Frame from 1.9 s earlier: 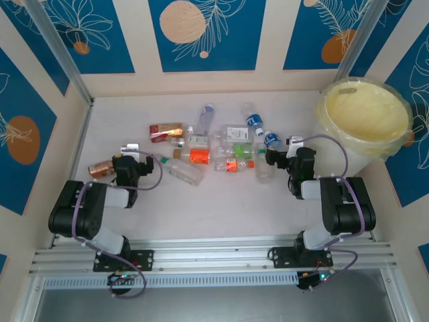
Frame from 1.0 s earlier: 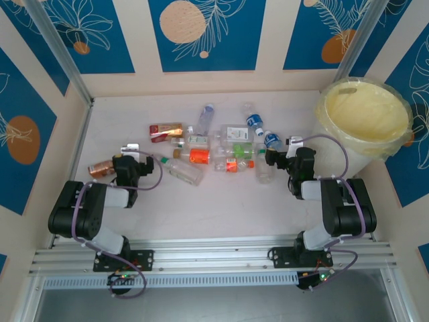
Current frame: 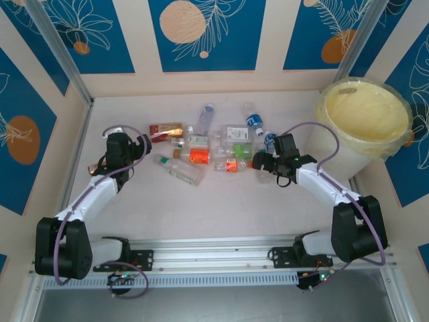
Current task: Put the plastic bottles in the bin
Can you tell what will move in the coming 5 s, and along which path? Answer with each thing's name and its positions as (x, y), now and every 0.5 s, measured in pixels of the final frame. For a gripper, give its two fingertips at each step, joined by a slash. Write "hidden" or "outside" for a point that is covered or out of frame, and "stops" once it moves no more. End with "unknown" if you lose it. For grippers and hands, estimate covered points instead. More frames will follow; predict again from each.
clear bottle with green neck band: (263, 164) (264, 163) (265, 162) (266, 150) (283, 98) (346, 76) hidden hidden hidden hidden hidden
robot's left gripper: (122, 150)/(143, 139) (121, 154)/(141, 143) (121, 157)/(142, 145) (124, 155)/(143, 142) (125, 155)/(145, 142) (127, 156)/(145, 143) (128, 157)/(147, 143) (129, 158)/(147, 144) (129, 158)/(147, 145) (128, 158)/(146, 145) (125, 157)/(143, 143)
robot's right gripper: (257, 162)/(278, 167) (258, 164)/(274, 166) (259, 166)/(271, 167) (260, 154)/(272, 154) (276, 104)/(290, 103) (339, 81)/(355, 85) (358, 108)/(370, 115) (351, 114)/(363, 121) (341, 125)/(353, 131) (336, 117)/(354, 126) (330, 96)/(356, 110)

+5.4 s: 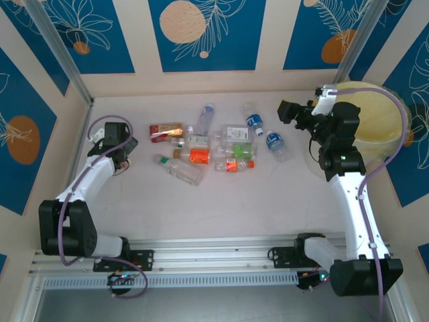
brown coffee bottle: (107, 168) (108, 167) (108, 167) (110, 162) (114, 152) (131, 142) (166, 134) (201, 125) (206, 125) (216, 125) (254, 110)
robot's left gripper: (109, 160)/(126, 142) (96, 180)/(101, 157) (102, 181)/(100, 164) (100, 174)/(100, 163) (99, 164)/(102, 153) (131, 128)/(139, 121) (187, 122)/(194, 120) (203, 121)/(209, 119) (202, 121)/(211, 119) (189, 122)/(204, 121) (180, 126)/(199, 124)
robot's right gripper: (284, 100)/(308, 101) (253, 123)/(275, 110) (252, 128)/(274, 113) (251, 129)/(273, 114) (251, 128)/(273, 114) (239, 131)/(259, 126) (217, 143)/(230, 138) (196, 150)/(207, 144) (197, 143)/(200, 142) (210, 140)/(214, 140) (242, 123)/(248, 122)

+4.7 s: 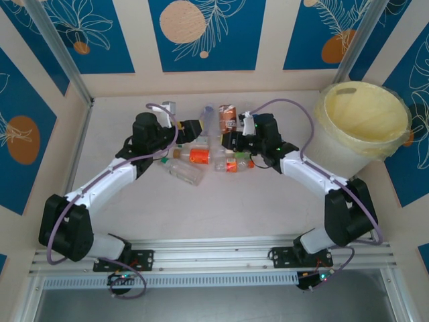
brown coffee bottle: (229, 124) (270, 100) (331, 82) (370, 82) (379, 93) (381, 114) (367, 124) (355, 133) stops
robot's left gripper: (185, 124)/(201, 123) (179, 127)/(198, 126) (179, 131)/(198, 128) (179, 131)/(198, 129) (177, 130)/(196, 128) (176, 130)/(196, 128) (176, 131)/(196, 129) (175, 132)/(195, 129) (173, 132)/(194, 130) (169, 136)/(188, 130) (165, 137)/(184, 131)
robot's right gripper: (221, 139)/(226, 139) (258, 113)/(265, 112) (318, 91)/(327, 92) (354, 98)/(362, 102) (366, 108)/(376, 111) (368, 125)/(380, 131) (363, 128)/(379, 136) (357, 118)/(376, 128) (339, 89)/(359, 98) (266, 112)/(283, 110) (263, 137)/(282, 131)

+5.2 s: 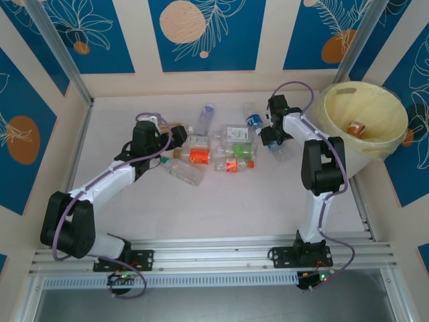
water bottle with blue label: (276, 146) (278, 146) (278, 146) (277, 141) (275, 129) (274, 113) (331, 93) (348, 98) (362, 104) (365, 107) hidden
robot's left gripper: (163, 138)/(182, 131) (164, 138)/(183, 131) (167, 140)/(185, 133) (167, 141)/(185, 134) (168, 142)/(186, 135) (182, 139)/(198, 134) (183, 138)/(198, 134) (184, 140)/(199, 134) stops
robot's right gripper: (269, 141)/(288, 135) (269, 147)/(286, 143) (269, 144)/(284, 141) (270, 141)/(284, 138) (266, 126)/(280, 123) (262, 106)/(275, 104) (324, 82)/(340, 86) (344, 83)/(362, 89) (365, 96)/(382, 105) (356, 105)/(370, 114) (348, 117)/(361, 126)

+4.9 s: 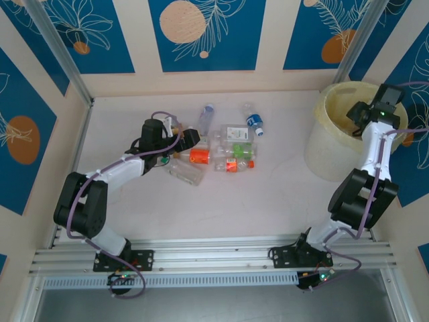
brown coffee bottle: (355, 133) (353, 133) (347, 133) (345, 133) hidden (345, 133) stops
clear bottle with green neck band: (181, 170) (181, 170) (181, 170) (181, 170) (181, 170) (181, 170) (182, 170) (181, 170) (172, 167) (178, 146) (199, 131)
robot's left gripper: (184, 142)/(199, 136) (183, 142)/(198, 136) (183, 142)/(198, 136) (180, 144)/(197, 137) (152, 156)/(170, 142) (152, 169)/(163, 153) (157, 167)/(164, 153) (160, 164)/(162, 157) (148, 152)/(153, 145) (168, 117)/(173, 114) (197, 99)/(202, 98)
robot's right gripper: (356, 113)/(369, 122) (330, 114)/(341, 123) (324, 111)/(338, 121) (328, 106)/(349, 119) (313, 95)/(339, 101) (265, 106)/(292, 98) (246, 125)/(268, 118) (236, 130)/(258, 120) (235, 133)/(257, 126) (217, 144)/(233, 136) (191, 149)/(204, 140)

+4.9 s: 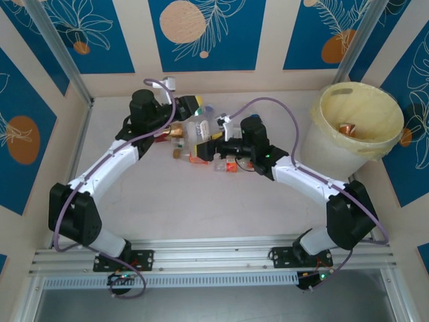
clear bottle with green neck band: (198, 131) (201, 131) (210, 129) (225, 125) (271, 103) (337, 72) (377, 93) hidden hidden hidden hidden
robot's left gripper: (196, 100)/(200, 99) (198, 100)/(203, 99) (196, 102)/(209, 99) (166, 115)/(184, 107) (160, 125)/(180, 116) (162, 129)/(182, 121) (157, 133)/(177, 124) (156, 134)/(176, 124) (155, 134)/(176, 124) (150, 138)/(170, 126) (149, 141)/(167, 128)
robot's right gripper: (194, 147)/(207, 139) (192, 144)/(201, 140) (196, 147)/(205, 143) (217, 139)/(227, 137) (260, 114)/(271, 113) (321, 86)/(336, 89) (358, 105)/(373, 112) (354, 123)/(372, 133) (344, 120)/(366, 131) (336, 105)/(361, 115) (280, 93)/(306, 91)

